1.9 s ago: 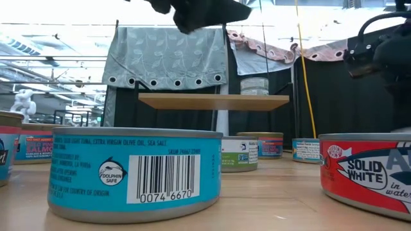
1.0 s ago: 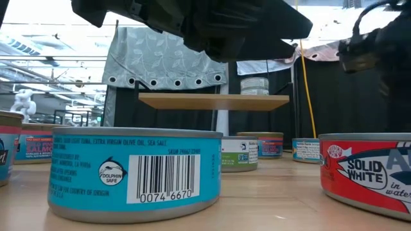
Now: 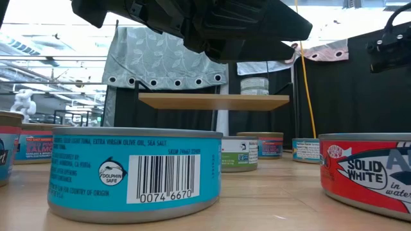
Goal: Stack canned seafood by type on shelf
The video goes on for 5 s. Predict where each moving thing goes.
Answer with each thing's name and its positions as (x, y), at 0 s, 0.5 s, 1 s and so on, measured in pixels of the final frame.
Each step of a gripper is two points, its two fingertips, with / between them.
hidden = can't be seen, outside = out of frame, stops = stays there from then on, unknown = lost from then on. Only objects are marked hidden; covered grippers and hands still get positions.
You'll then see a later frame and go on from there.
robot's left gripper: (292, 53)/(306, 31) (292, 52)/(307, 30) (292, 52)/(306, 30) (292, 52)/(307, 30) (292, 52)/(307, 30) (295, 46)/(311, 21) (305, 23)/outside (308, 21)/outside outside outside outside

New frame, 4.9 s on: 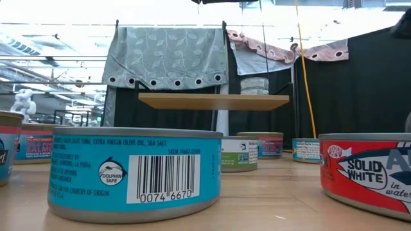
green-label tuna can: (410, 128) (407, 129) (391, 129) (380, 130) (378, 130) (366, 109) (310, 31) (268, 13) (250, 44) (252, 63) (252, 66)
robot's right gripper: outside outside outside (391, 104)/(372, 97) (387, 131)/(370, 124) (394, 112)/(385, 112) (285, 8)/(285, 6) (265, 18)/(266, 11) (248, 44)/(248, 40) (250, 64)/(250, 60) (251, 69)/(250, 64)

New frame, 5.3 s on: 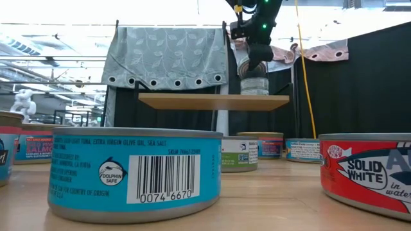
robot's left gripper: outside outside outside outside outside (115, 20)/(116, 11) outside outside outside outside outside
robot's right gripper: (250, 70)/(249, 63) (254, 74)/(252, 65) (259, 76)/(256, 68) (259, 76)/(257, 69) (261, 32)/(264, 38) (290, 44)/(282, 57) (290, 25)/(281, 47) (255, 9)/(247, 36) (264, 17)/(249, 44) stops

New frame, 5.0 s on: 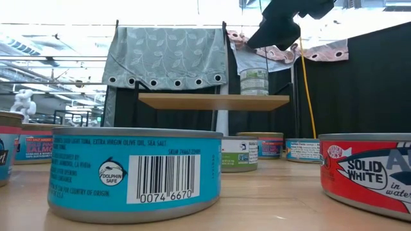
robot's right gripper: (265, 18)/(250, 45) (265, 18)/(249, 45) (285, 24)/(263, 52) (290, 29)/(266, 55) outside/(254, 26) outside outside outside outside outside outside

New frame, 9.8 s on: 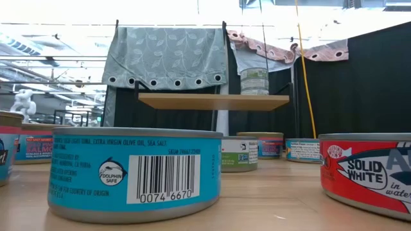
green-label tuna can: hidden (254, 13) (252, 49) (254, 54) (255, 58) (254, 61) (254, 62) stops
robot's left gripper: outside outside outside outside outside outside outside outside (150, 16)/(154, 15) (122, 5)/(122, 3) outside
robot's right gripper: outside (258, 14)/(256, 7) (255, 49)/(252, 44) (257, 59)/(254, 54) (258, 61)/(253, 55) (260, 63)/(253, 55) (264, 65)/(257, 56) (271, 66)/(264, 56) (293, 42)/(295, 40) (331, 14)/(328, 19) (314, 34)/(311, 37)

